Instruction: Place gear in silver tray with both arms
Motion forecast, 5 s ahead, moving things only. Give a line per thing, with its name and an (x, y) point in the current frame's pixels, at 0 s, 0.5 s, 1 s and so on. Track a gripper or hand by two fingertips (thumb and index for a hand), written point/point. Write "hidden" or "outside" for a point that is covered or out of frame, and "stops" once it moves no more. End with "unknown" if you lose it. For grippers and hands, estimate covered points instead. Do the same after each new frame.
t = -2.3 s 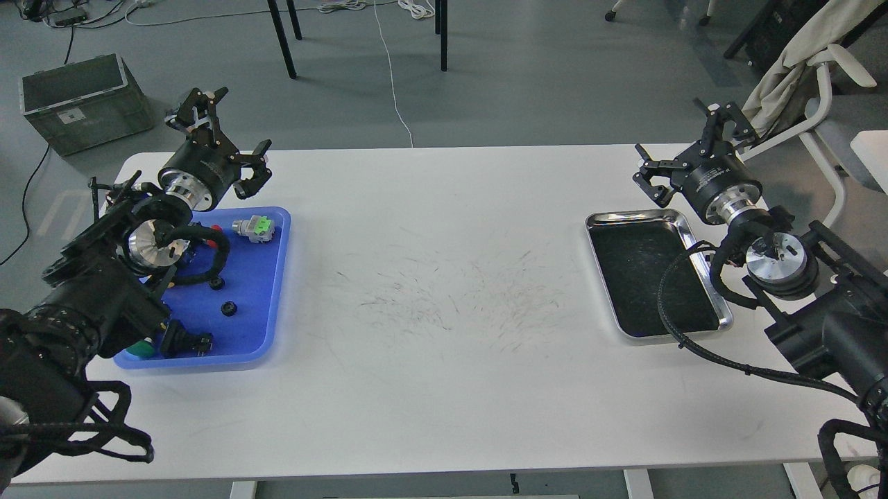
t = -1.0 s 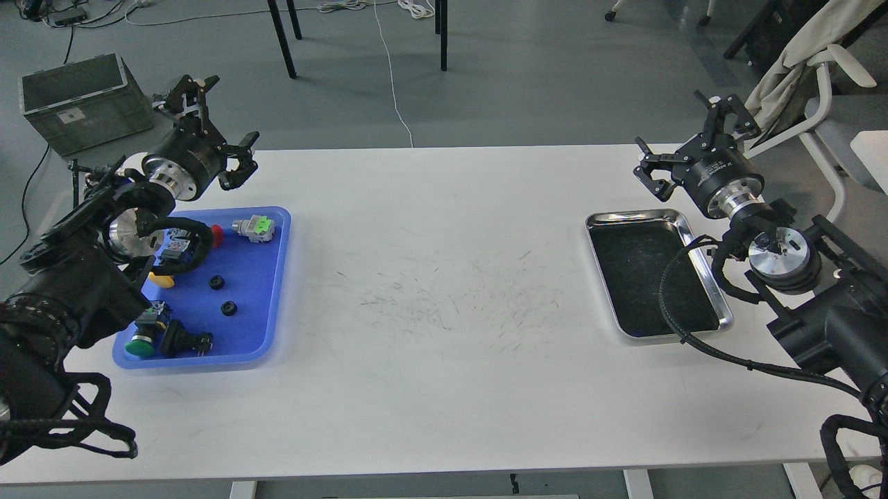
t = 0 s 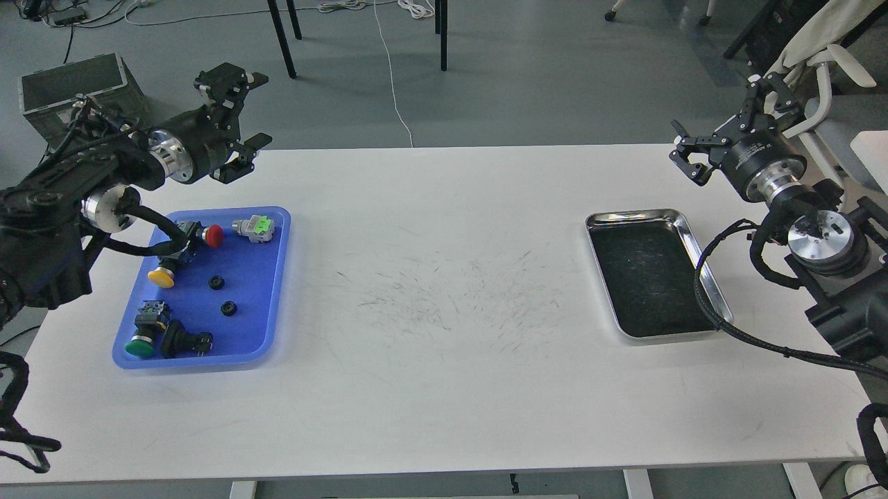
left robot hand: (271, 137)/(266, 79) (262, 183)/(271, 145) (254, 236)/(265, 221) (241, 270)/(254, 270) (224, 276)/(238, 276) (227, 281)/(245, 281) (222, 282)/(238, 282) (216, 267)/(227, 268) (271, 200)/(284, 199) (464, 216)/(477, 219) (476, 255)/(490, 260)
right robot hand: (673, 121)/(741, 76) (674, 121)/(741, 76) (675, 123)/(742, 76) (680, 122)/(745, 74) (689, 121)/(753, 70) (691, 122)/(758, 75) (691, 122)/(758, 75) (691, 122)/(758, 74) (696, 121)/(761, 73) (713, 126)/(775, 76) (713, 130)/(777, 80)
robot's left gripper: (265, 75)/(271, 131) (263, 165)/(223, 186) (227, 250)/(177, 235) (265, 266)/(218, 252) (235, 274)/(187, 264) (248, 274)/(210, 267) (238, 281)/(224, 278) (210, 277)/(204, 276) (271, 176)/(264, 173) (482, 216)/(476, 213) (486, 259)/(480, 256)
robot's right gripper: (740, 74)/(683, 119) (732, 79)/(677, 125) (733, 78)/(678, 125) (750, 74)/(693, 121) (755, 73)/(697, 120) (758, 73)/(700, 120) (757, 73)/(699, 120) (758, 74)/(700, 121) (762, 73)/(704, 120) (780, 76)/(721, 123) (781, 81)/(722, 128)

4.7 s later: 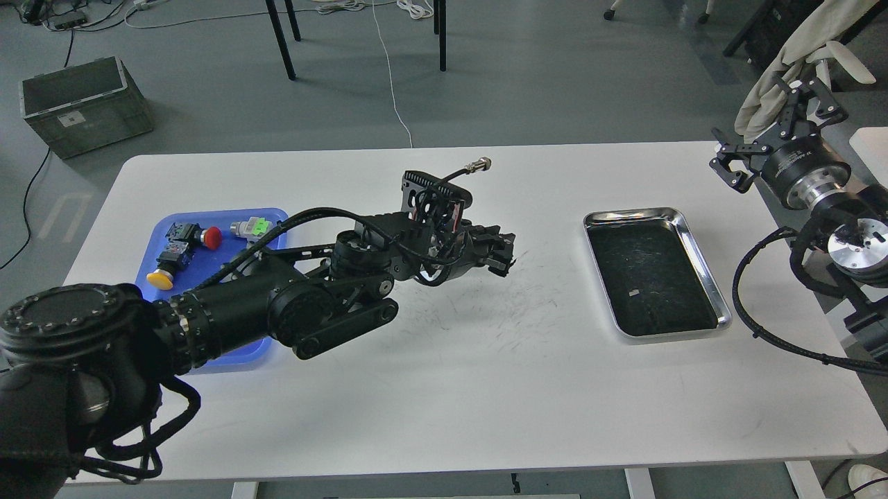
left robot hand: (501, 234)/(515, 240) (475, 267)/(489, 273) (484, 295)/(498, 302) (490, 299)/(515, 312) (482, 260)/(530, 278) (427, 148)/(443, 113) (323, 136)/(306, 77) (276, 129)/(230, 71) (227, 137)/(179, 82) (219, 139)/(169, 84) (223, 140)/(173, 87)
right robot hand: (715, 129)/(777, 79) (712, 130)/(776, 80) (710, 129)/(773, 80) (707, 131)/(770, 80) (708, 133)/(769, 82) (686, 115)/(745, 63) (595, 114)/(607, 46) (496, 198)/(452, 163) (464, 255)/(440, 262) (472, 274)/(448, 282) (488, 304)/(463, 309)
robot's left gripper: (514, 237)/(508, 234) (491, 265)/(485, 262) (500, 304)/(492, 299) (522, 319)/(495, 305) (535, 280)/(488, 263) (430, 104)/(400, 140) (304, 73)/(323, 129) (227, 72)/(273, 122) (180, 80)/(228, 130) (169, 85)/(218, 133) (173, 87)/(222, 135)
robot's right gripper: (781, 80)/(723, 127) (779, 81)/(721, 128) (778, 81)/(719, 128) (774, 82)/(716, 129) (774, 85)/(717, 131) (741, 58)/(689, 110) (610, 47)/(599, 110) (447, 174)/(489, 203) (447, 265)/(502, 262) (456, 279)/(511, 282) (476, 312)/(529, 313)

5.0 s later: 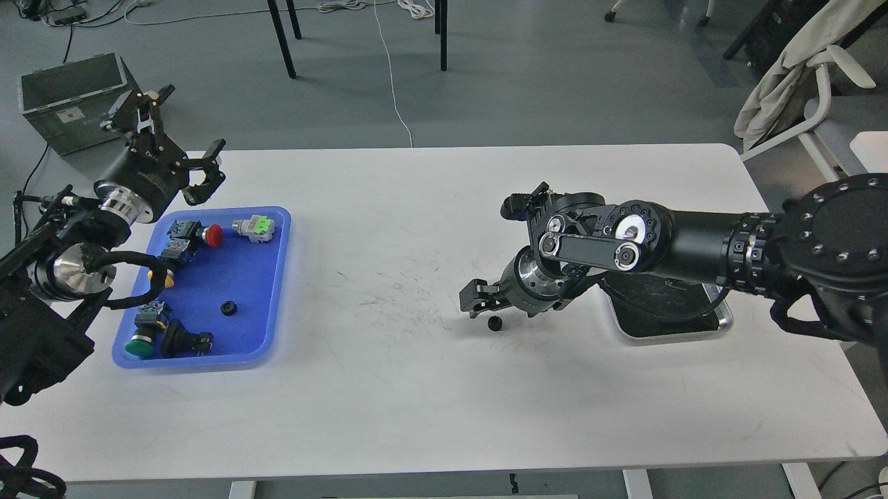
small black gear: (494, 323) (494, 323) (494, 321) (494, 313) hidden hidden hidden (631, 259) stops
left robot hand: (223, 140)/(173, 87) (225, 140)/(175, 87) (226, 140)/(176, 87) (225, 141)/(175, 88) (228, 143)/(177, 89) (231, 143)/(181, 89) (237, 144)/(189, 91) (237, 145)/(189, 92) (224, 143)/(175, 88) (167, 128)/(116, 66) (135, 150)/(115, 90)
right robot hand: (490, 306)/(465, 312) (493, 319)/(465, 324) (495, 320)/(479, 320) (494, 288)/(479, 285) (514, 195)/(500, 193) (620, 225)/(607, 222) (635, 249)/(620, 246) (624, 241)/(605, 239) (620, 165)/(598, 148) (648, 83)/(659, 27) (668, 126)/(734, 75)
robot's left gripper: (174, 87)/(223, 135) (175, 87)/(224, 135) (176, 86)/(225, 134) (174, 87)/(223, 135) (178, 89)/(226, 136) (180, 89)/(228, 137) (189, 91)/(237, 139) (190, 93)/(237, 140) (188, 91)/(234, 140) (99, 60)/(154, 114) (91, 60)/(116, 130)
robot's right gripper: (476, 313)/(529, 314) (475, 325)/(521, 325) (499, 322)/(499, 322) (491, 293)/(492, 293) (541, 182)/(542, 182) (629, 232)/(629, 232) (643, 252)/(645, 252) (616, 253)/(653, 259) (609, 161)/(657, 177) outside/(640, 34) (730, 106)/(680, 152)

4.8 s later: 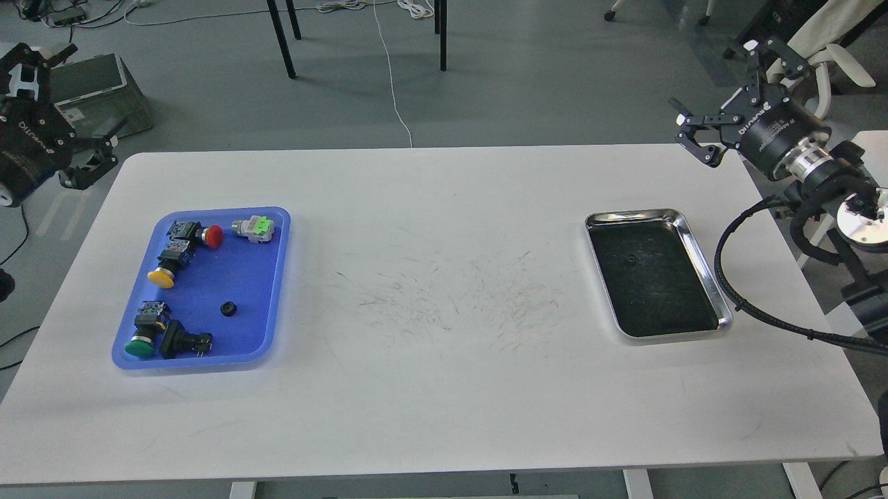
left robot hand: (125, 121)/(75, 47) (151, 198)/(180, 161) (178, 253)/(217, 257) (196, 284)/(240, 308) (206, 290)/(240, 309) (220, 301)/(235, 309) (226, 253)/(240, 259) (389, 231)/(403, 237) (483, 261)/(497, 267) (497, 292)/(511, 299) (509, 297)/(523, 304)
right robot hand: (672, 100)/(744, 46) (663, 170)/(719, 123) (651, 179)/(704, 132) (644, 184)/(697, 138) (644, 185)/(697, 139) (644, 186)/(697, 140) (647, 184)/(699, 139) (678, 187)/(733, 142) (693, 190)/(749, 145) stops
robot's left gripper: (73, 45)/(122, 111) (183, 154)/(156, 189) (243, 266)/(197, 245) (244, 305)/(203, 282) (244, 307)/(214, 291) (233, 306)/(229, 303) (239, 253)/(237, 252) (390, 202)/(387, 201) (527, 279)/(524, 277) (504, 304)/(501, 302) (524, 307)/(510, 299)
robot's right gripper: (733, 46)/(680, 100) (723, 126)/(671, 168) (705, 137)/(655, 177) (701, 142)/(652, 183) (703, 142)/(654, 183) (703, 142)/(653, 183) (705, 141)/(656, 183) (738, 139)/(687, 181) (757, 147)/(705, 188) stops

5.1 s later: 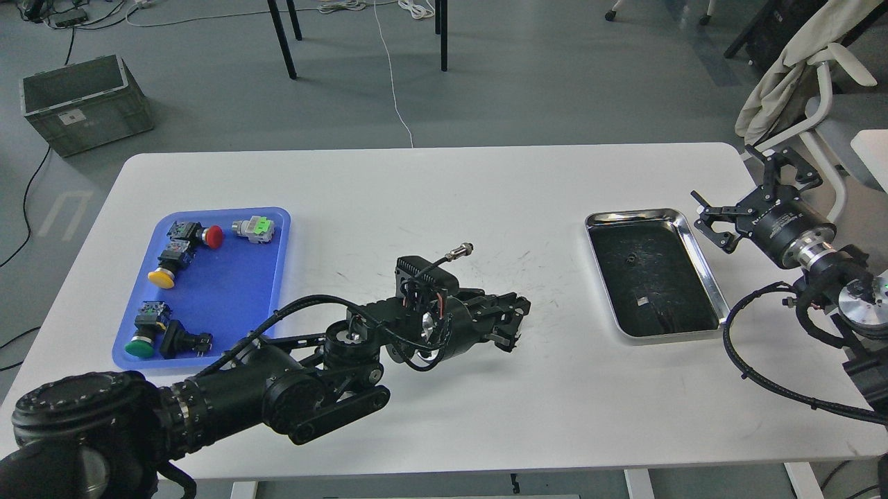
left robot hand: (515, 297)/(529, 304) (504, 279)/(545, 298) (464, 188)/(494, 153) (265, 119)/(264, 64) (195, 128)/(174, 67) (179, 132)/(147, 68) (174, 137)/(142, 75) stops
right robot hand: (692, 191)/(746, 147) (690, 191)/(745, 146) (650, 168)/(695, 112) (572, 190)/(564, 133) (539, 240)/(514, 234) (520, 297)/(493, 307) (529, 314)/(494, 325) (529, 317)/(503, 331) (529, 318)/(508, 329) (530, 319)/(513, 328) (528, 315)/(513, 323)
robot's left gripper: (537, 308)/(520, 298) (552, 301)/(509, 281) (490, 144)/(451, 162) (240, 44)/(243, 98) (165, 66)/(189, 123) (144, 66)/(177, 123) (139, 72)/(172, 129) stops
robot's right gripper: (752, 149)/(701, 190) (750, 148)/(699, 190) (696, 114)/(654, 164) (561, 125)/(568, 182) (513, 234)/(564, 242) (500, 306)/(550, 289) (505, 323)/(550, 306) (513, 329)/(549, 316) (519, 328)/(548, 319) (521, 328)/(542, 322) (527, 322)/(528, 322)

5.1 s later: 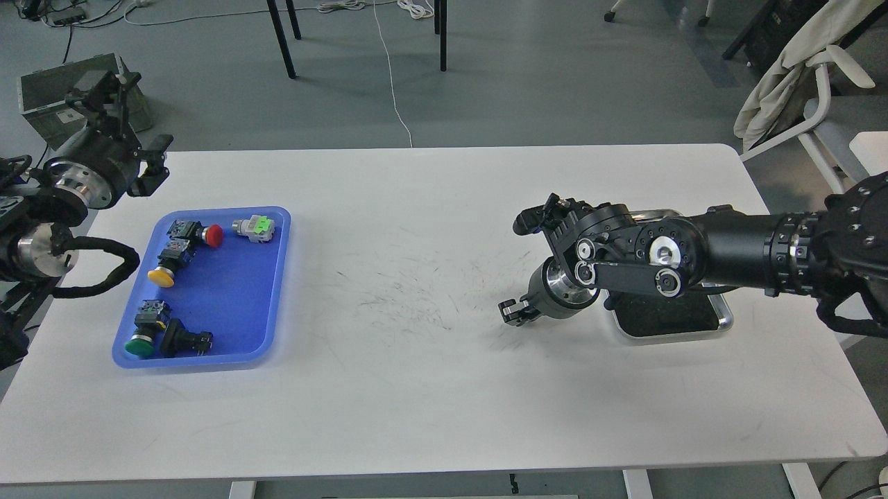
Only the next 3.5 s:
left robot hand: (172, 137)/(140, 75) (169, 136)/(139, 73) (173, 137)/(142, 75) (176, 138)/(145, 77) (177, 138)/(146, 77) (178, 139)/(147, 78) (196, 130)/(160, 71) (223, 120)/(179, 63)
right robot hand: (527, 315)/(512, 322) (531, 270)/(516, 277) (659, 236)/(643, 236) (664, 246)/(649, 243) (657, 241)/(640, 234) (651, 236)/(631, 225) (670, 172)/(677, 144) (686, 126)/(745, 86)
robot's left gripper: (137, 73)/(170, 129) (136, 72)/(168, 129) (138, 72)/(171, 129) (142, 76)/(174, 132) (144, 77)/(175, 133) (144, 75)/(175, 131) (130, 57)/(164, 115) (184, 64)/(227, 114)
robot's right gripper: (527, 320)/(528, 320) (530, 270)/(530, 270) (650, 237)/(651, 237) (665, 284)/(666, 284) (645, 285)/(683, 287) (636, 225)/(678, 234) (659, 49)/(657, 105) (754, 60)/(689, 104)

